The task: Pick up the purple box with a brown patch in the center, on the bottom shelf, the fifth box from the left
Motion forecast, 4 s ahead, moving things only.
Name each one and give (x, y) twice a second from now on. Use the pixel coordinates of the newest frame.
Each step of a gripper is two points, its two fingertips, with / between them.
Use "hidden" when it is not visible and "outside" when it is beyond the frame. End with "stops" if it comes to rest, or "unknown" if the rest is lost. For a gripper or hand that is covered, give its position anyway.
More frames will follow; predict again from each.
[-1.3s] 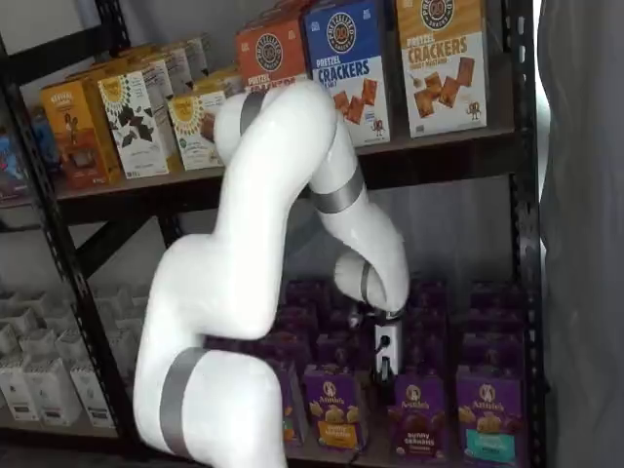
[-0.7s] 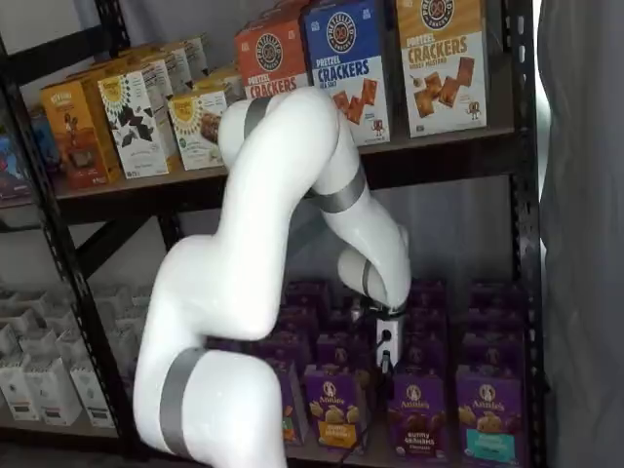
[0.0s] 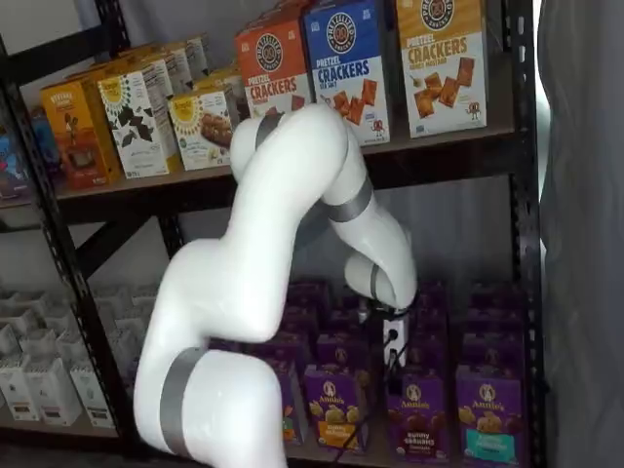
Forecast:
gripper: (395, 390)/(399, 358) (402, 396)/(405, 365) (405, 403)/(408, 371) (405, 404)/(408, 376) (407, 403)/(409, 380) (408, 400)/(409, 384) (408, 398)/(409, 386) (406, 398)/(407, 387) (401, 402)/(402, 391)

